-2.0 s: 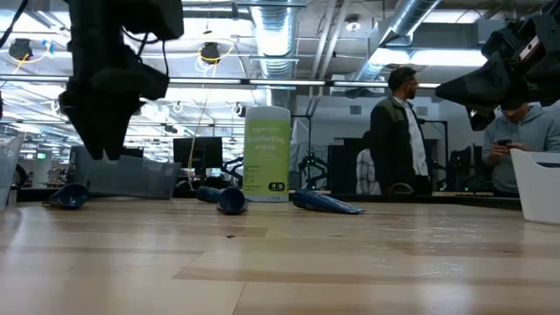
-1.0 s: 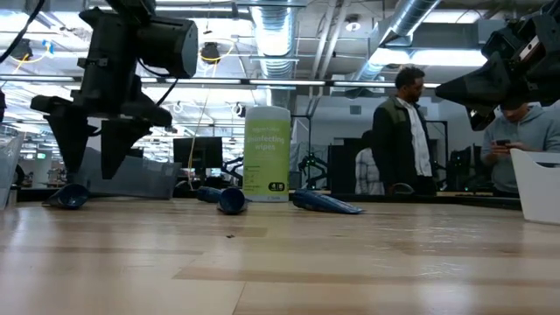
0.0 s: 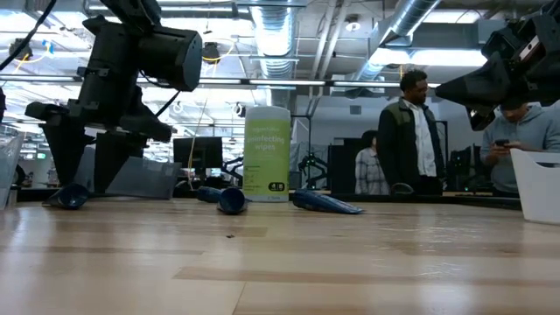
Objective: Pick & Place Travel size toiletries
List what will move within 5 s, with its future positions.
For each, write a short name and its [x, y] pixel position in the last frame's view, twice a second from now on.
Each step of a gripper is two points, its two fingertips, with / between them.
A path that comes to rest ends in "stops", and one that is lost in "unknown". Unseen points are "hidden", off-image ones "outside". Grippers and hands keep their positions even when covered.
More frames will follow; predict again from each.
dark blue toiletry tube: [66, 197] [72, 197] [82, 197] [76, 197] [69, 197] [69, 197] [73, 198] [86, 197] [104, 196] [122, 190] [153, 132]
robot's left gripper: [68, 185]/[98, 192] [73, 194]/[97, 201] [88, 196]/[103, 200] [120, 191]/[127, 192] [111, 173]/[117, 172] [65, 160]/[85, 173] [43, 187]/[73, 199] [73, 204]/[107, 210] [82, 210]/[103, 213] [94, 200]/[112, 201] [147, 132]/[162, 124]

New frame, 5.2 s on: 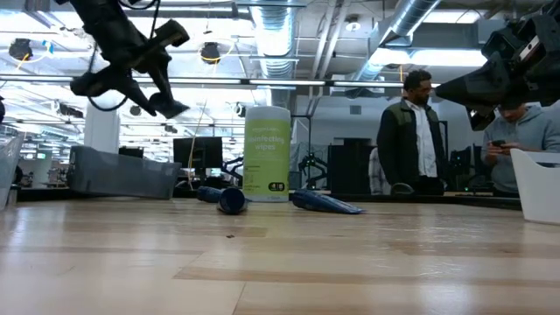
dark blue toiletry tube: [168, 106] [155, 113] [148, 132] hidden hidden hidden hidden hidden hidden hidden hidden
dark blue toiletry tube: [212, 195] [212, 195] [212, 195] [212, 195] [212, 195] [212, 195] [212, 195] [212, 195] [213, 195] [212, 195] [190, 165]
grey plastic bin: [123, 174] [123, 174] [123, 174] [128, 174] [134, 176] stops
robot's left gripper: [158, 115]/[172, 107] [151, 123]/[162, 119] [138, 156]/[150, 155] [134, 176]/[154, 177] [164, 166]/[182, 163] [214, 130]/[223, 124] [231, 153]/[237, 152] [228, 186]/[232, 187] [219, 204]/[221, 204] [217, 205]/[219, 205] [222, 144]/[226, 142]

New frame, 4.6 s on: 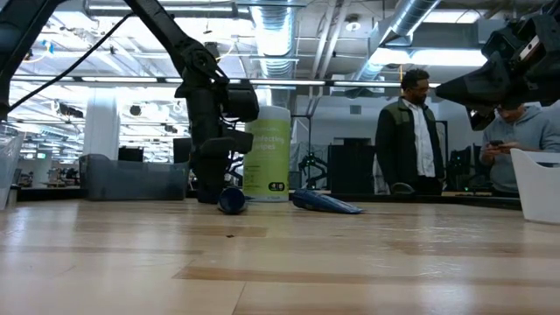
dark blue toiletry tube: [212, 195] [185, 158] [158, 121] [134, 153] hidden hidden hidden hidden hidden hidden hidden
dark blue toiletry tube: [232, 200] [232, 200] [232, 200] [232, 200] [232, 200] [228, 200] [221, 200] [215, 200] [199, 196] [186, 171] [183, 100]
robot's left gripper: [216, 204]/[219, 203] [212, 127]/[217, 127] [155, 126]/[162, 127] [122, 161]/[134, 164] [176, 131]/[189, 119] [217, 131]/[201, 112] [253, 171]/[226, 169] [238, 204]/[207, 205] [215, 215]/[198, 217] [232, 171]/[225, 171] [201, 95]/[206, 95]

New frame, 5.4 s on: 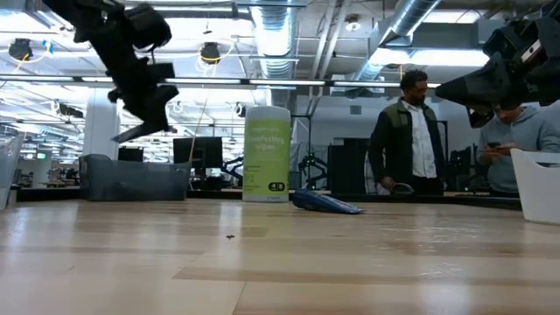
dark blue toiletry tube: [326, 202] [326, 202] [326, 202] [326, 202] [326, 202] [326, 202] [328, 202] [316, 175] [256, 72] [235, 24] [234, 23]
robot's left gripper: [160, 129]/[166, 130] [156, 133]/[172, 135] [191, 89]/[204, 80] [183, 36]/[193, 16] [179, 31]/[189, 11] [181, 30]/[189, 9] [181, 30]/[189, 8] [185, 28]/[190, 3] [205, 24]/outside [218, 26]/outside [236, 27]/outside
robot's right gripper: [435, 93]/[435, 93] [434, 61]/[434, 62] [431, 43]/[431, 43] [421, 33]/[421, 35] [350, 73]/[357, 81] [313, 172]/[325, 171] [321, 218]/[333, 216] [320, 200]/[321, 200] [251, 77]/[253, 79] [225, 15]/[227, 19] [224, 12]/[225, 16]

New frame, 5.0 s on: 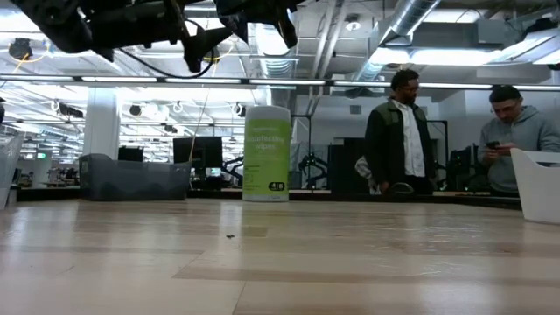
dark blue toiletry tube: [234, 23] [234, 23] [233, 24] [212, 88] [158, 134] hidden hidden hidden hidden hidden hidden
robot's left gripper: [236, 27]/outside [238, 16]/outside [238, 13]/outside [218, 81]/[222, 74] [166, 123]/[172, 124] [148, 132]/[159, 135] [170, 41]/[176, 31] outside outside [140, 19]/[140, 19] [128, 29]/[128, 29]
robot's right gripper: [224, 12]/[225, 16] [224, 12]/[226, 16] [220, 3]/[228, 22] [275, 10]/[283, 32] [293, 3]/[298, 22] [295, 6]/[302, 29] outside outside [432, 12]/[432, 12] [428, 45]/[428, 45] [425, 67]/[425, 67]

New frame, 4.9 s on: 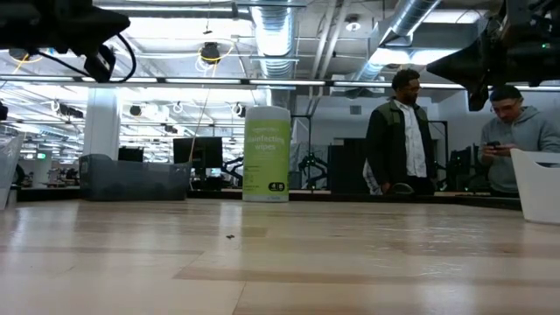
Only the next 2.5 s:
robot's left gripper: [130, 24]/[130, 24] [117, 30]/[117, 30] stops

